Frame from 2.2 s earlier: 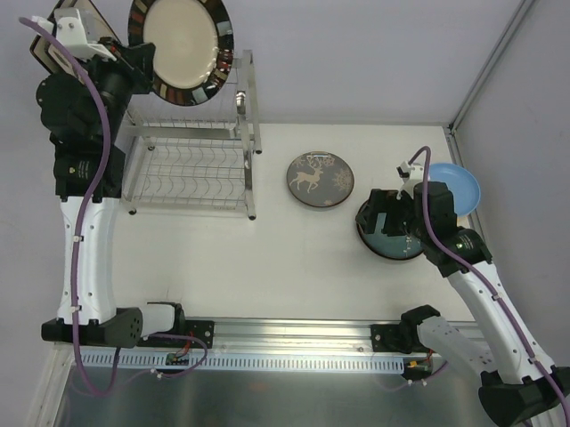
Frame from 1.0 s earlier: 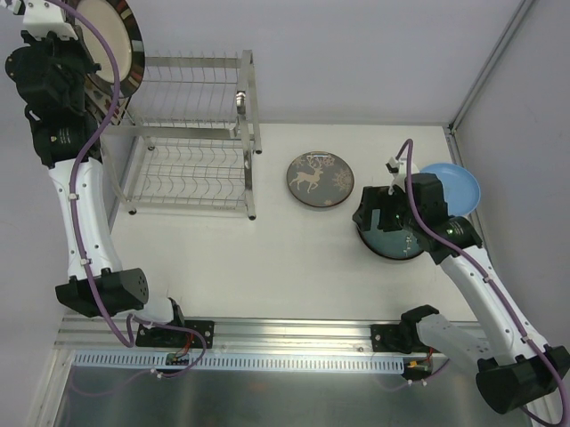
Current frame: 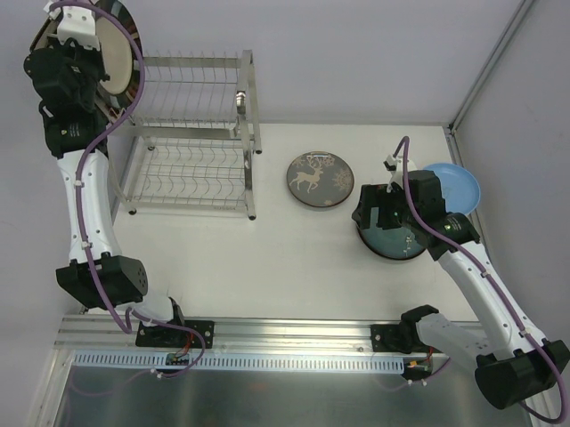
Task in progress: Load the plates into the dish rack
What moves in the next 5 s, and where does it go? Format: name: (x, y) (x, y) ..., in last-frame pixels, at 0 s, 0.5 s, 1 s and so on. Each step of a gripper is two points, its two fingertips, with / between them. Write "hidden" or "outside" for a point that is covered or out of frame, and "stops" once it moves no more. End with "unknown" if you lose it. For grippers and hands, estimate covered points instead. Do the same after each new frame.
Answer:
cream plate with dark striped rim: (113, 55) (113, 60) (114, 64) stops
robot's left gripper: (88, 35)/(90, 35) (95, 46)/(98, 47) (64, 25)/(92, 29) (57, 52)/(111, 52) (113, 146)/(154, 143) (163, 211)/(194, 209) (180, 228)/(208, 226) (182, 229)/(209, 227) stops
robot's right gripper: (354, 215)/(384, 211) (354, 215)/(384, 211) (355, 214)/(385, 211) (352, 209)/(382, 207) (344, 198)/(371, 208) (343, 199)/(367, 210) (337, 185)/(355, 196) (338, 188)/(351, 196) (345, 191)/(351, 196) (350, 193)/(355, 197) (351, 191)/(355, 194)

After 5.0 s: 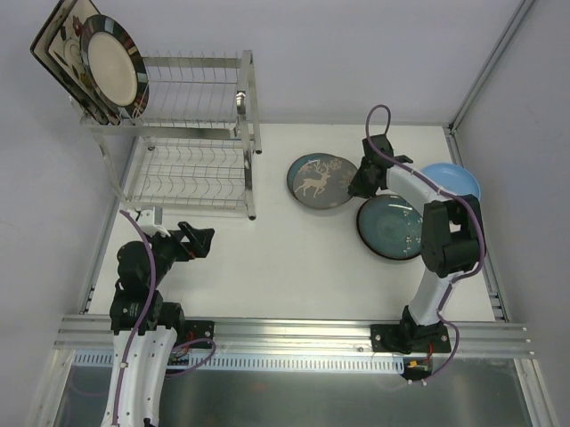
grey reindeer plate: (326, 182) (329, 185) (330, 189) (330, 192) (330, 190) (330, 190) (327, 191) (322, 192) stops
robot's left gripper: (185, 229)/(212, 228) (187, 230)/(213, 229) (186, 230)/(212, 229) (192, 226)/(216, 225) (198, 211)/(219, 208) (213, 211)/(233, 207) (212, 225)/(233, 220) (207, 224)/(229, 221) stops
robot's right gripper: (351, 191)/(355, 194) (353, 192)/(356, 193) (351, 201)/(353, 202) (352, 202)/(354, 203) (355, 195)/(356, 195) (355, 195)/(356, 196) (352, 201)/(353, 202) (347, 203)/(348, 204) (344, 209)/(345, 209) (342, 212)/(343, 214) (341, 212)/(342, 214)

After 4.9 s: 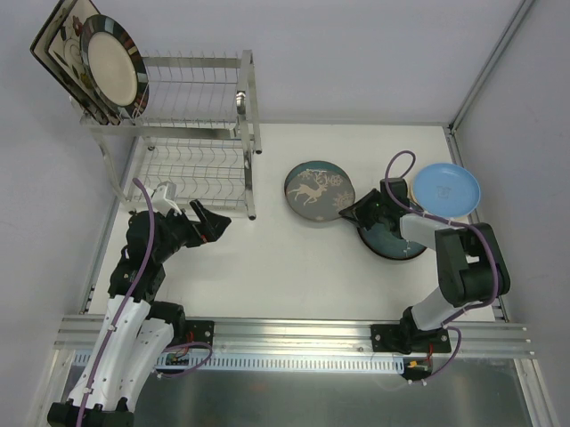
grey reindeer plate: (321, 195) (319, 192) (320, 190) (323, 190) (326, 190) (328, 194) (332, 192) (333, 189) (338, 194) (340, 200) (349, 194)
robot's left gripper: (206, 222)/(230, 218) (206, 222)/(230, 218) (216, 218)/(238, 213) (256, 216)/(279, 212) (280, 224)/(305, 213) (292, 221)/(315, 207) (303, 208)/(322, 194) (312, 200)/(322, 192) (319, 194)/(320, 193) (317, 200)/(318, 199) (330, 194)/(331, 194)
robot's right gripper: (341, 212)/(342, 214) (341, 211)/(341, 211) (342, 206)/(342, 206) (347, 203)/(347, 203) (348, 202)/(348, 202) (350, 206)/(350, 206) (357, 208)/(357, 208) (359, 208)/(359, 208) (364, 216)/(365, 217) (374, 210)/(393, 226) (408, 215)/(437, 234)

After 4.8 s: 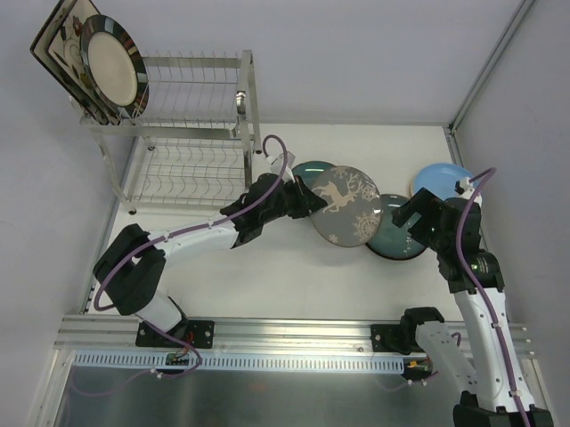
grey reindeer plate: (346, 206) (355, 173) (329, 94) (267, 39) (184, 38) (120, 46) (132, 55) (134, 67) (129, 69) stops
robot's left gripper: (325, 202)/(326, 201) (335, 168)/(336, 168) (307, 91)/(308, 92) (241, 33)/(243, 33) (123, 23)/(125, 23) (98, 45)/(101, 45) (110, 58)/(112, 58) (113, 68)/(115, 68) (111, 68)/(118, 68) (90, 59)/(120, 59) (82, 60)/(131, 57)
robot's right gripper: (396, 211)/(422, 228) (412, 217)/(441, 237) (412, 220)/(440, 239) (407, 218)/(436, 236) (403, 217)/(433, 234) (402, 215)/(431, 231) (401, 214)/(431, 230) (401, 215)/(431, 231) (400, 215)/(429, 230) (396, 215)/(425, 230) (377, 207)/(403, 220)

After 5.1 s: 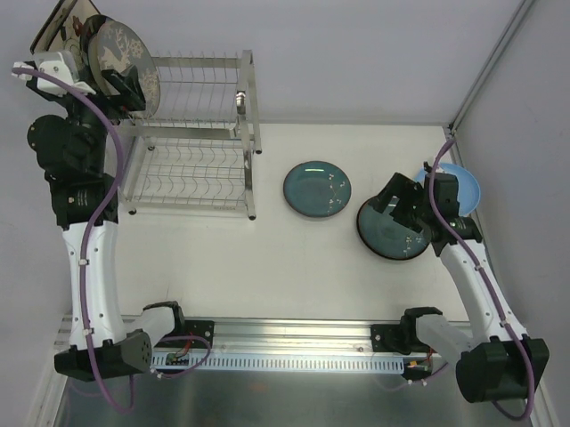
teal plate with white blossoms: (317, 189) (317, 189) (317, 189) (317, 189) (317, 189) (316, 189) (312, 190) (312, 194) (316, 200) (317, 209) (316, 209)
robot's left gripper: (86, 67)/(133, 64) (138, 130)/(177, 129) (169, 194)/(202, 196) (183, 213)/(212, 215) (187, 214)/(215, 216) (189, 215)/(217, 218) (196, 216)/(222, 219) (207, 213)/(231, 213) (234, 221)/(257, 219) (251, 219)/(274, 216) (267, 213)/(288, 211)
robot's right gripper: (371, 202)/(396, 215) (354, 191)/(373, 207) (346, 181)/(363, 196) (341, 178)/(358, 191) (337, 180)/(352, 192) (331, 186)/(341, 194) (333, 193)/(334, 193) (337, 197)/(337, 198) (343, 204)/(343, 204) (345, 214)/(345, 215) (345, 212)/(346, 213)

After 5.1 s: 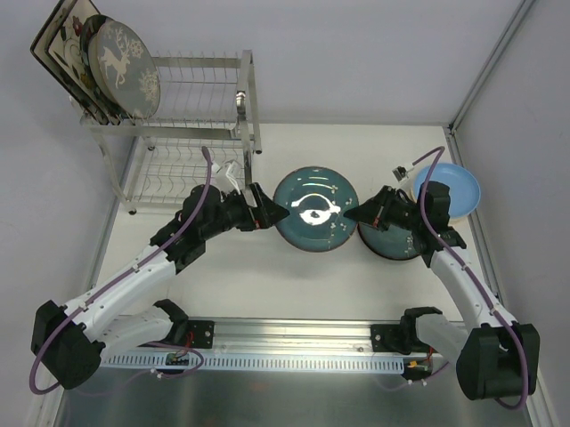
teal plate with white blossoms: (316, 209) (316, 206) (316, 204) (317, 205) (315, 212) (320, 201) (330, 172) (309, 125) (244, 90) (179, 54) (142, 44)
robot's left gripper: (268, 213)/(289, 211) (280, 212)/(297, 211) (292, 209)/(296, 208) (293, 209)/(295, 208) (291, 215)/(293, 215) (294, 208)/(296, 209) (305, 169)/(307, 170) (304, 99)/(306, 100) (246, 46)/(249, 46) (145, 26)/(149, 26) (114, 34)/(118, 35)
robot's right gripper: (345, 212)/(346, 213) (346, 208)/(346, 209) (346, 207)/(347, 207) (348, 207)/(349, 208) (346, 206)/(361, 208) (370, 203)/(396, 211) (394, 207)/(424, 218) (393, 213)/(424, 224) (390, 214)/(421, 224) stops

